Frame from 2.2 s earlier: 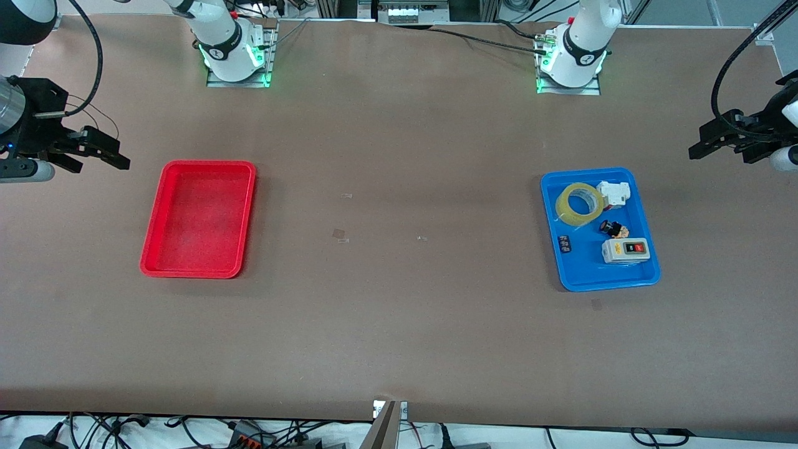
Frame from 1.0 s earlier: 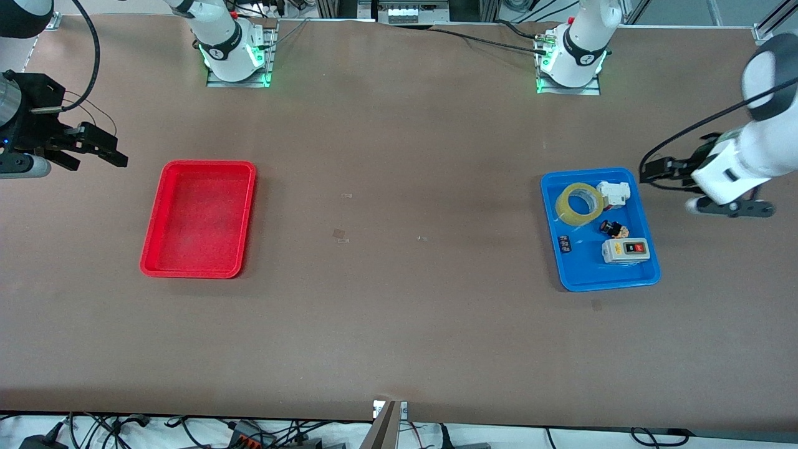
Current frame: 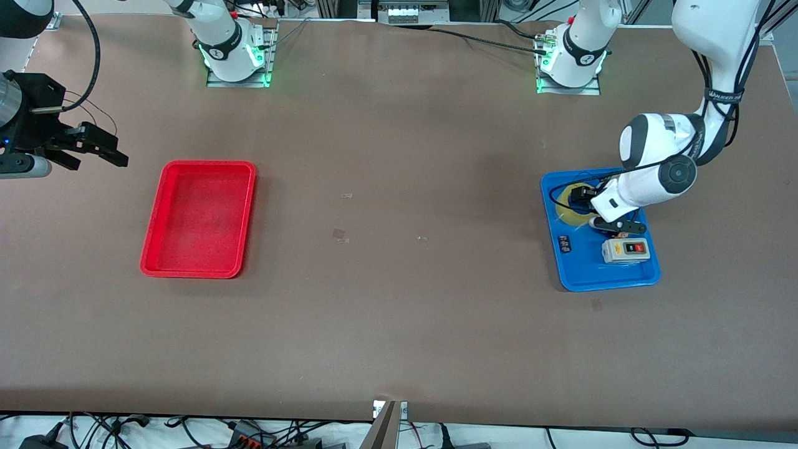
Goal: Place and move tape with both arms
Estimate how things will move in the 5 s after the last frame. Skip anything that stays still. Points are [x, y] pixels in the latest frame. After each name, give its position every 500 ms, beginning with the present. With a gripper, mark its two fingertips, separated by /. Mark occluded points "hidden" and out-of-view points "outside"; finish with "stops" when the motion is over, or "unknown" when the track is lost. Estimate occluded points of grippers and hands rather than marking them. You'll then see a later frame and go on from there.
yellow tape roll: [577, 203] [541, 202] [504, 201] [447, 203] [393, 206] [387, 206] stops
robot's left gripper: [575, 199]/[607, 204] [588, 203]/[598, 205] [576, 201]/[584, 202] [452, 204]/[460, 202] [400, 200]/[407, 197] [391, 206]/[419, 192] [479, 216]/[512, 197] [582, 172]/[623, 162] [680, 132]/[728, 133] [714, 136]/[771, 142] [708, 126]/[764, 132]
robot's right gripper: [71, 162]/[118, 160] [71, 162]/[119, 160] [72, 162]/[119, 160] [73, 162]/[121, 160] [74, 163]/[121, 161] [66, 164]/[115, 163] [87, 176]/[134, 174] [189, 199]/[229, 188] [286, 221]/[321, 211] [353, 213]/[386, 210] [350, 213]/[383, 210]

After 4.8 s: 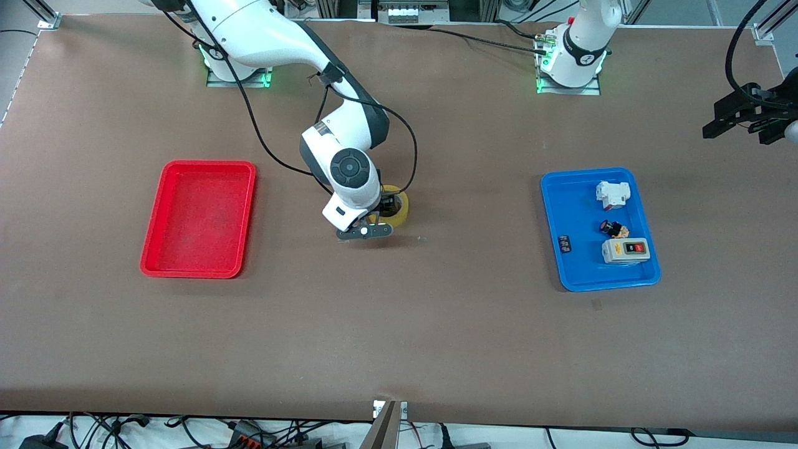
yellow tape roll: [387, 206] [387, 206] [330, 217] [273, 228] [217, 239] [205, 224] [194, 216] [197, 215] stops
robot's right gripper: [351, 214]/[384, 211] [352, 209]/[384, 206] [361, 207]/[376, 206] [337, 220]/[345, 220] [189, 235]/[197, 236] [179, 221]/[187, 222] [168, 213]/[176, 214] [174, 211]/[181, 211] [173, 210]/[186, 212] [128, 209]/[167, 213] [83, 197]/[132, 200]

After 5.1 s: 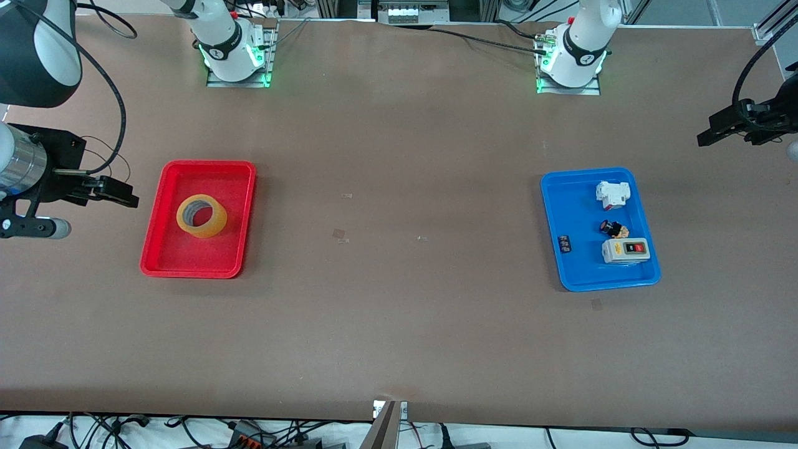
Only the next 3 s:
robot's right gripper: [80, 197]/[129, 201] [74, 207]/[122, 211] [51, 208]/[100, 210] [76, 190]/[122, 191] [73, 174]/[119, 175] stops

